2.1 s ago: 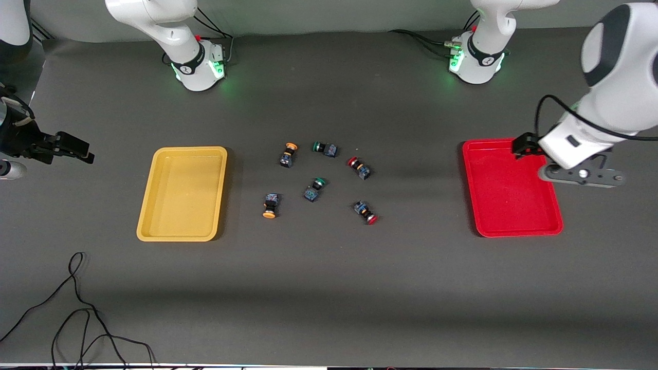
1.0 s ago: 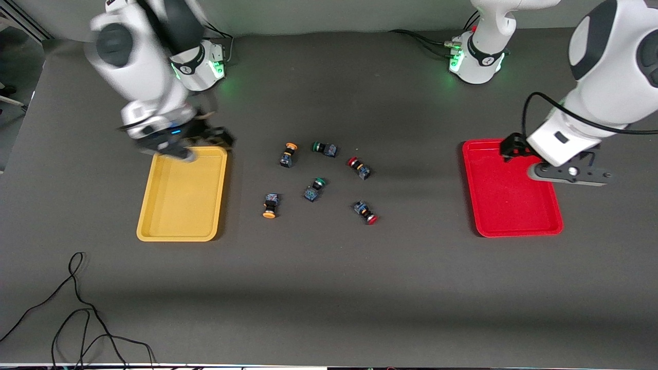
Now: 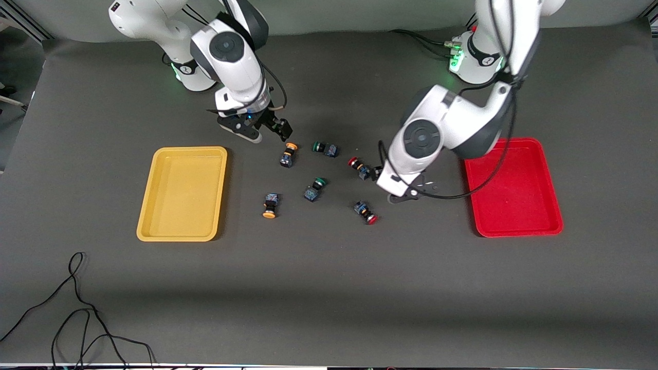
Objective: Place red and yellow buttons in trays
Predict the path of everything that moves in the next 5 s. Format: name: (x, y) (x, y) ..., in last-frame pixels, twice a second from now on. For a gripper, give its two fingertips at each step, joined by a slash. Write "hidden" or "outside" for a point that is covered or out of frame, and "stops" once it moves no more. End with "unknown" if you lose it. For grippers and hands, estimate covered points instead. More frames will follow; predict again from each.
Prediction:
yellow-capped push button: (288, 154) (288, 154) (288, 154) (288, 154) (266, 155) (197, 168) (148, 188) (160, 200) stops
red-capped push button: (360, 168) (360, 168) (360, 168) (369, 165) (430, 154) (485, 154) (490, 157) (485, 161) (490, 167) stops
robot's left gripper: (381, 177)/(409, 169) (359, 173)/(380, 160) (357, 172)/(371, 162) (363, 168)/(370, 163) (440, 147)/(450, 144) (492, 161)/(502, 160) (492, 160)/(505, 160) (484, 161)/(513, 160) (405, 189)/(431, 179) (367, 221)/(388, 203) (357, 216)/(378, 199)
robot's right gripper: (260, 129)/(284, 140) (270, 151)/(292, 162) (274, 160)/(293, 169) (282, 164)/(289, 168) (265, 162)/(274, 166) (180, 188)/(191, 189) (145, 204)/(155, 204) (153, 211)/(163, 211) (134, 217)/(161, 216) (140, 212)/(170, 213) (226, 209)/(256, 212)

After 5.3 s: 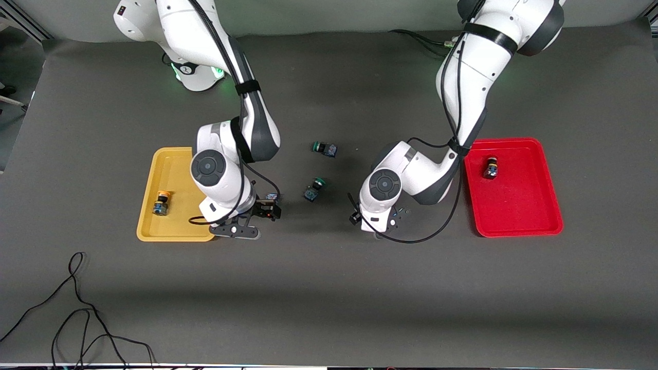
yellow-capped push button: (270, 206) (270, 206) (270, 205) (269, 205) (221, 205) (179, 204) (185, 203) (193, 203) stops
robot's left gripper: (359, 218)/(377, 203) (366, 217)/(374, 211) (438, 204)/(449, 200) (528, 206)/(540, 205) (528, 203)/(539, 203) (526, 202)/(542, 201) (532, 199)/(566, 198) (540, 177)/(579, 176) (551, 152)/(594, 151) (557, 135)/(602, 134) (562, 135)/(606, 133)
robot's right gripper: (243, 216)/(272, 219) (258, 209)/(284, 212) (263, 211)/(278, 212) (266, 209)/(275, 211) (220, 208)/(230, 208) (176, 211)/(185, 210) (184, 210)/(202, 208) (152, 213)/(182, 212) (132, 190)/(167, 189) (97, 186)/(134, 190) (62, 169)/(96, 173)

